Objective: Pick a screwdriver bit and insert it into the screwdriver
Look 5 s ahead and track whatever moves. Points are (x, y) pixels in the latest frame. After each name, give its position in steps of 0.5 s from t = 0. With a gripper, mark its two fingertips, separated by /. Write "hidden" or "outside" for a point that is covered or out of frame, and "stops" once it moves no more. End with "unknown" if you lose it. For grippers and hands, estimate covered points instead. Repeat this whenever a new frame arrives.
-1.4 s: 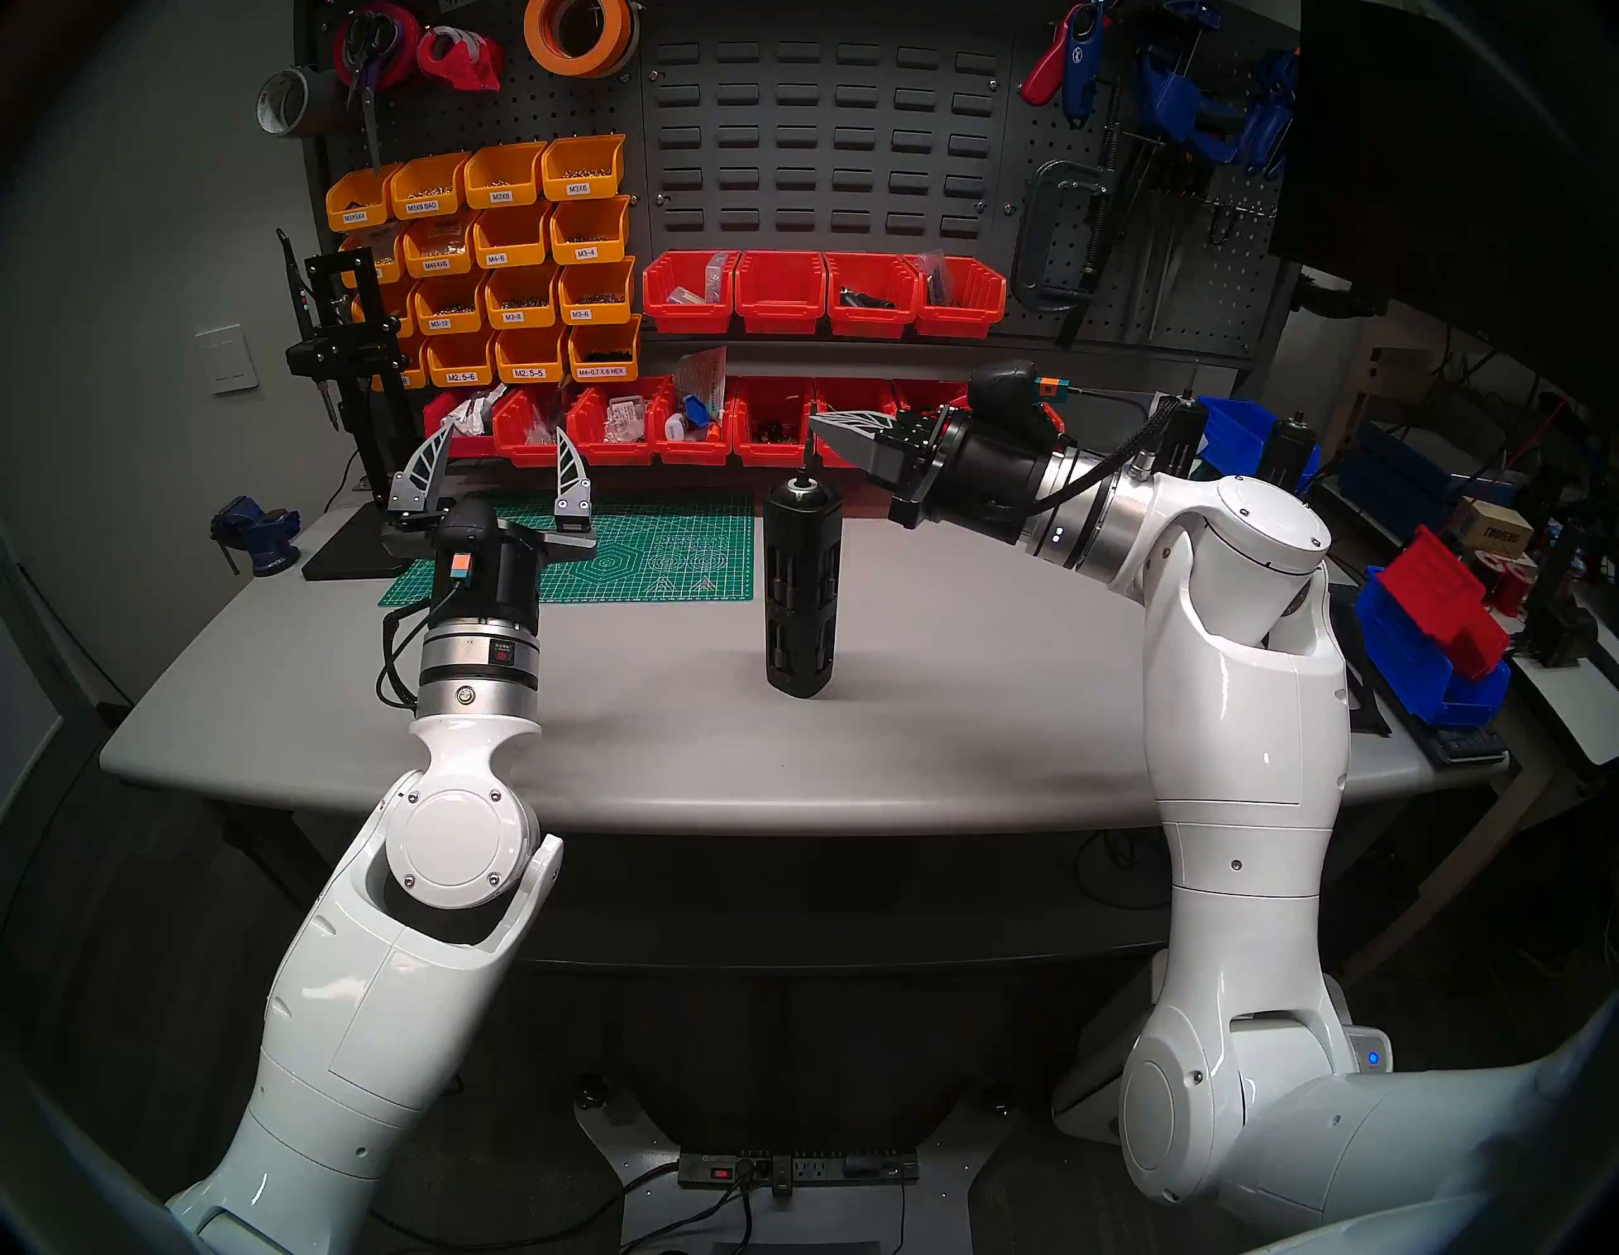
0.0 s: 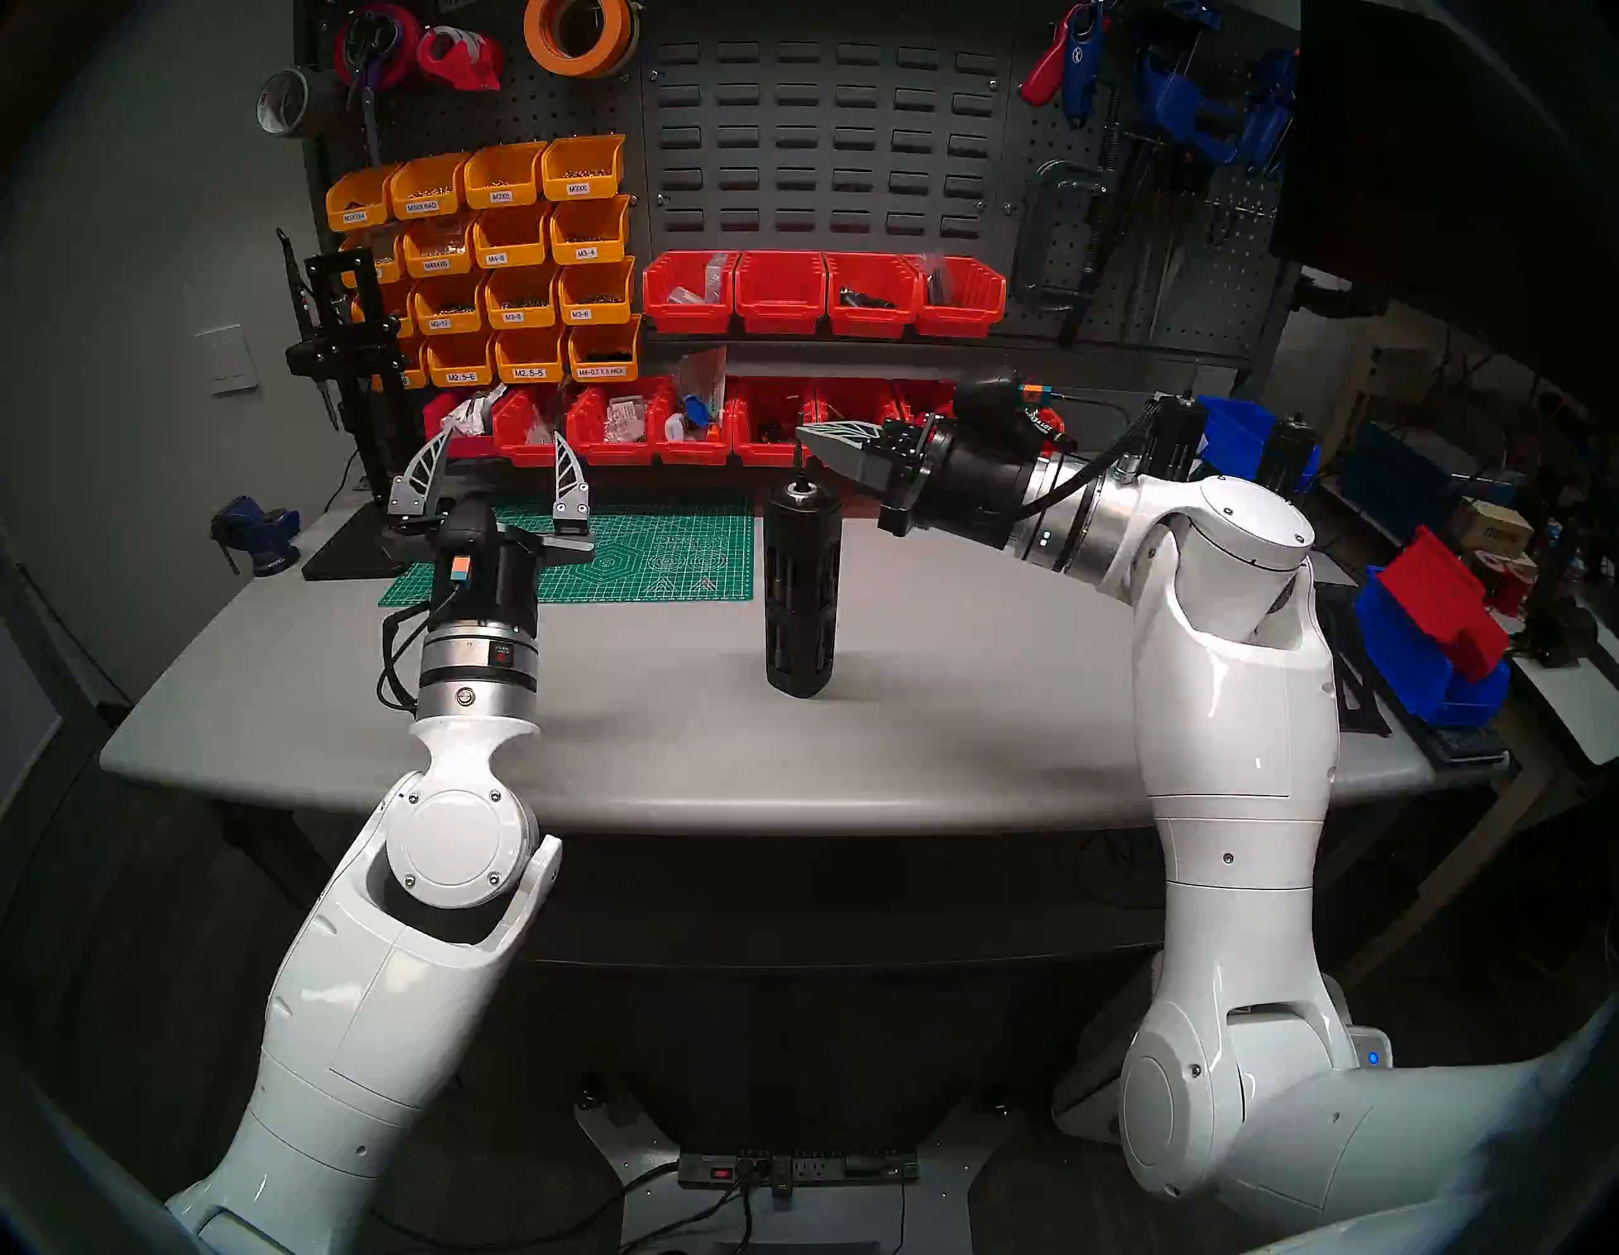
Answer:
robot's left gripper: (444, 471)/(551, 475) (445, 472)/(552, 476) (445, 472)/(552, 476) (444, 472)/(551, 476) (443, 471)/(550, 475) (444, 469)/(551, 473) (444, 468)/(550, 472) (441, 465)/(548, 468) (429, 455)/(540, 452) (424, 446)/(541, 442) (403, 466)/(523, 458)
robot's right gripper: (850, 447)/(849, 448) (859, 446)/(858, 447) (862, 444)/(861, 445) (858, 445)/(857, 446) (851, 451)/(850, 452) (863, 452)/(862, 453) (874, 443)/(849, 469) (916, 406)/(875, 444) (990, 413)/(943, 451) (1061, 458)/(999, 496) (1077, 494)/(1005, 521)

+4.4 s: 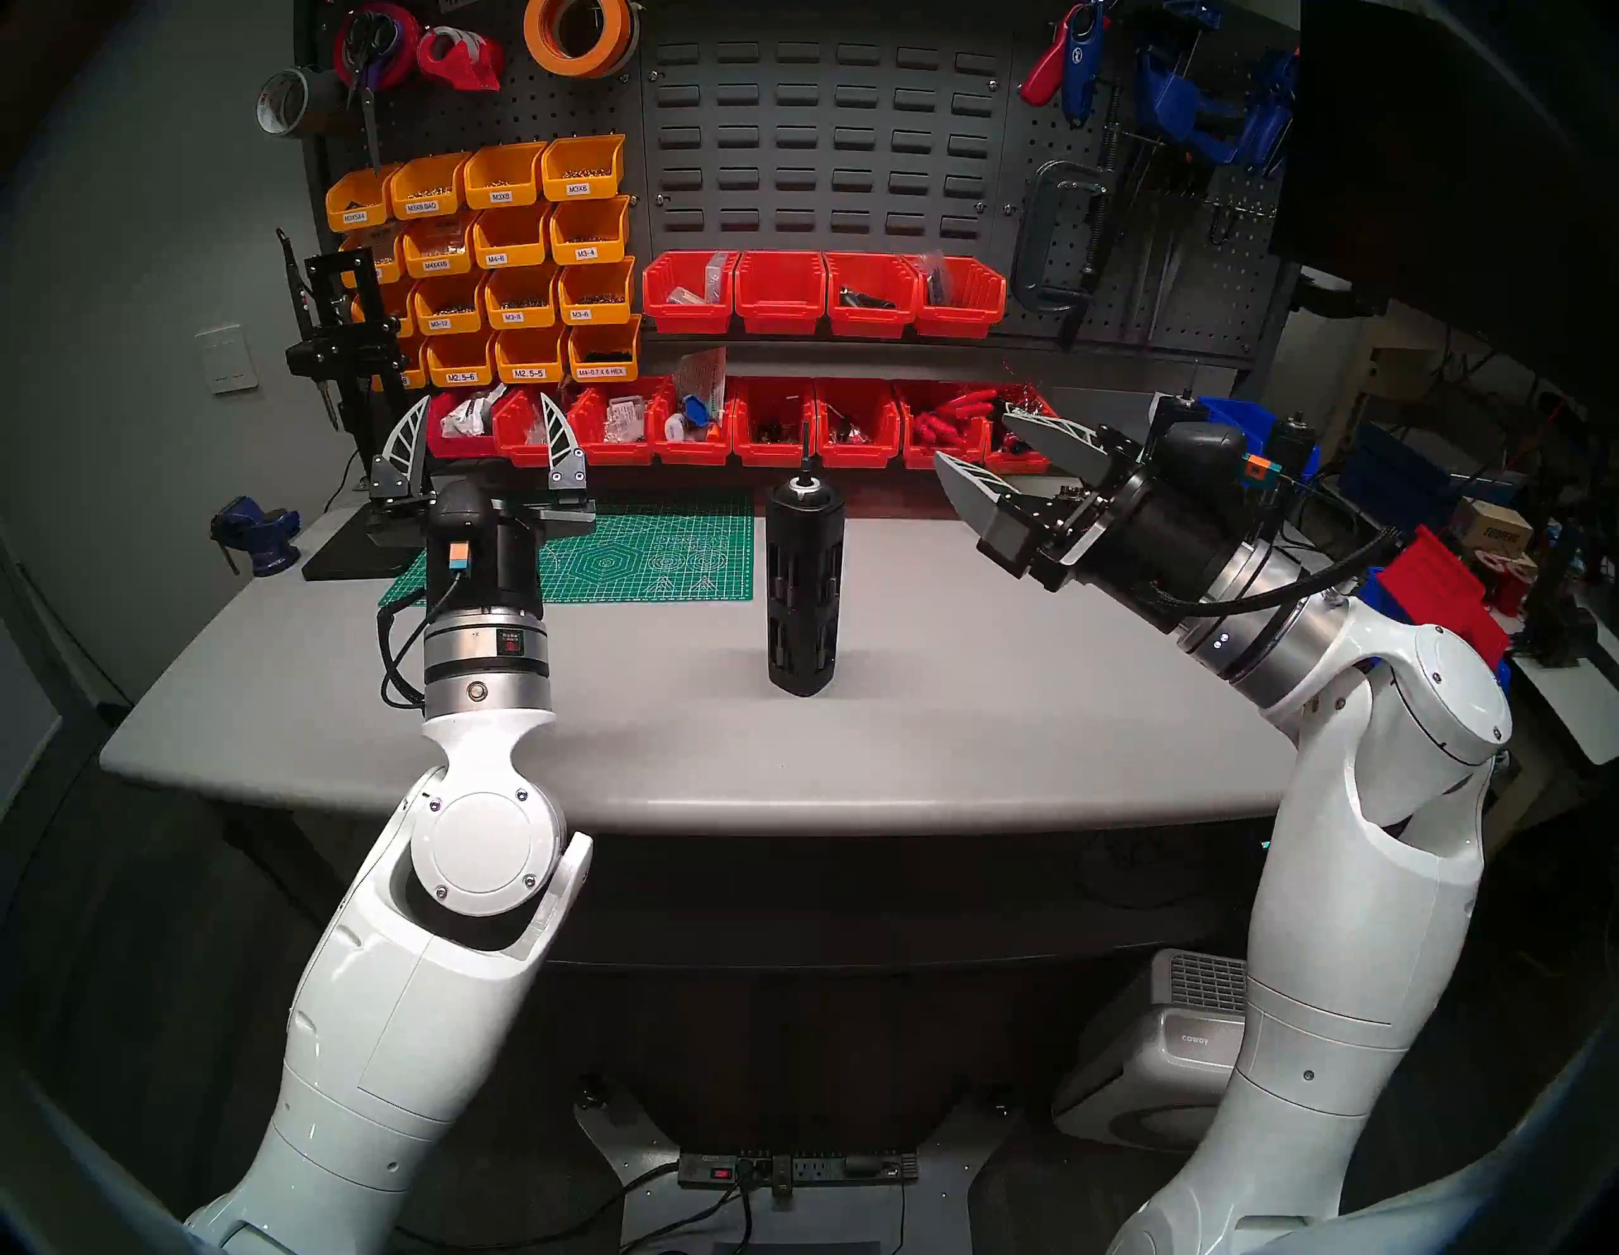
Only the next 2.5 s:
robot's left gripper: (426, 445)/(542, 441) (408, 461)/(528, 454) (401, 477)/(522, 470) (416, 478)/(537, 475) stops
robot's right gripper: (1048, 448)/(990, 488) (1077, 488)/(1006, 518) (1076, 515)/(1005, 537) (1081, 512)/(1009, 531) stops

